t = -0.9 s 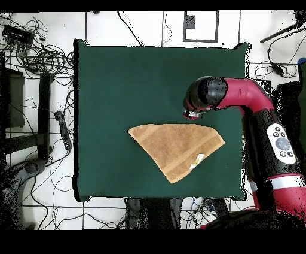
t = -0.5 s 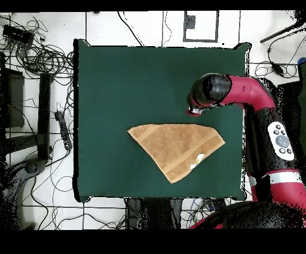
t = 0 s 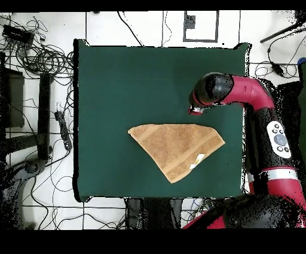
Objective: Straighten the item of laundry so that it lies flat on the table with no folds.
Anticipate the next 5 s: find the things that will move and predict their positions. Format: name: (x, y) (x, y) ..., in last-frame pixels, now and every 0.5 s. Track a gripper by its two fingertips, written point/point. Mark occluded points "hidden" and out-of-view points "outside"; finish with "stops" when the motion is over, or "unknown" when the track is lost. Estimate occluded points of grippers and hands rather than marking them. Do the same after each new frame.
gripper: (191, 112)/(192, 104) (195, 116)/(197, 107) (195, 122)/(197, 114) (196, 123)/(198, 115) (199, 128)/(200, 120) (201, 133)/(203, 124) (200, 136)/(201, 128) (200, 136)/(201, 128) (199, 136)/(200, 128) (198, 131)/(198, 131) (198, 131)/(198, 131)

